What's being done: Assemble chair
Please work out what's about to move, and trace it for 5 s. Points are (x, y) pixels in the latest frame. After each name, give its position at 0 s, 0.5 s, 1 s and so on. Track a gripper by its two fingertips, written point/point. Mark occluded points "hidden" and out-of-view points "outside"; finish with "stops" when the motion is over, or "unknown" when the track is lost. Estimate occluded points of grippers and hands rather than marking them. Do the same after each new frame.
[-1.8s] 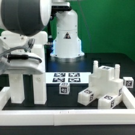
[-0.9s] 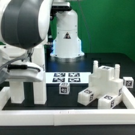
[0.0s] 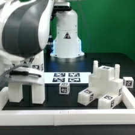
white chair backrest: (26, 65) (32, 35) (33, 40) (49, 45) (58, 51) (69, 52) (82, 53) (95, 54) (108, 54) (113, 56) (118, 58)
white chair seat with legs and pegs: (103, 87) (103, 87) (103, 87) (103, 87) (103, 87) (103, 87) (103, 87) (104, 87) (104, 88) (106, 88) (109, 89)
gripper: (11, 80)/(20, 81) (17, 50)/(27, 50) (14, 53)/(25, 53) (30, 54)/(40, 54) (31, 57)/(42, 57) (56, 59)/(66, 59) (67, 58)/(76, 57) (89, 59)/(96, 59) (95, 61)/(102, 61) (97, 62)/(105, 62) (109, 64)/(117, 64)

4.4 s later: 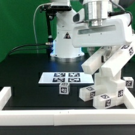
white chair backrest: (111, 55) (117, 58) (115, 59) (105, 58) (99, 58) (100, 59) (104, 58) (92, 52) (78, 46) (69, 41) (65, 40)
white chair seat with legs and pegs: (105, 88) (108, 89) (105, 90) (98, 90) (97, 90) (99, 91) (100, 91) stops
gripper: (96, 62)/(103, 62) (107, 64)/(114, 64) (103, 64)/(111, 63) (87, 60)/(93, 59) (80, 63)/(87, 62) (84, 64)/(90, 64) (88, 64)/(94, 64) (66, 56)/(73, 55) (62, 55)/(70, 54) (50, 44)/(59, 43) (47, 45)/(56, 44)

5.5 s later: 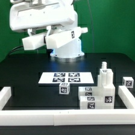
white chair backrest: (54, 39) (51, 38) (48, 37) (43, 46) (36, 61) (29, 75) (32, 83) (38, 86) (40, 88) (42, 88) (42, 88)
gripper: (37, 44)/(45, 43) (33, 45)/(41, 45) (31, 44)/(40, 43) (21, 62)/(30, 62) (31, 75)/(39, 77) (8, 76)/(17, 79) (10, 82)/(18, 84) (19, 88)/(28, 91) (15, 88)/(34, 92) (26, 82)/(46, 82) (22, 84)/(42, 84)

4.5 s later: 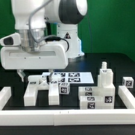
white chair backrest: (42, 88) (42, 88) (42, 88) (42, 88) (42, 88) (47, 77) (55, 62) (59, 60) (60, 60) (60, 58) (63, 55)
gripper: (26, 82)/(46, 82) (22, 84)/(42, 84) (18, 88)/(39, 88) (21, 92)/(42, 92) (27, 92)/(36, 92) (24, 78)/(33, 77) (37, 68)/(45, 68) (36, 62)/(44, 63) (42, 61)/(49, 62) (42, 55)/(49, 56) (43, 57)/(50, 58)

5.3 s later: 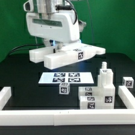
white chair backrest: (66, 54) (69, 55) (96, 55) (105, 59) (112, 61) (114, 62) (114, 62) (113, 64) (112, 65) (112, 67) (113, 69)
gripper: (50, 53)/(56, 54) (54, 53)/(59, 55) (80, 53)/(83, 55) (86, 55)/(87, 57) (102, 58)/(104, 60) (105, 59)/(107, 61) (105, 60)/(107, 62) (106, 62)/(108, 63) (107, 63)/(107, 64) (108, 65)/(107, 66) (107, 65)/(107, 66)

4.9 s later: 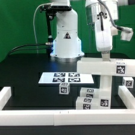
white chair backrest: (112, 67) (119, 76) (121, 78) (121, 78) (121, 78) (121, 78) (120, 79) (120, 80) (119, 80) (117, 79) (116, 79)
white chair seat with legs and pegs: (99, 93) (107, 91) (109, 91) (109, 91) (109, 91) (109, 91) (109, 92) (109, 93) (108, 94) (107, 94) (106, 94)
gripper: (107, 65)/(107, 66) (107, 65)/(107, 67) (100, 69)/(100, 71) (98, 66)/(99, 69) (101, 56)/(102, 57) (111, 56)/(113, 58) (110, 62)/(112, 65) (109, 63)/(111, 65) (110, 62)/(113, 65) (109, 62)/(112, 65) (96, 70)/(100, 73)

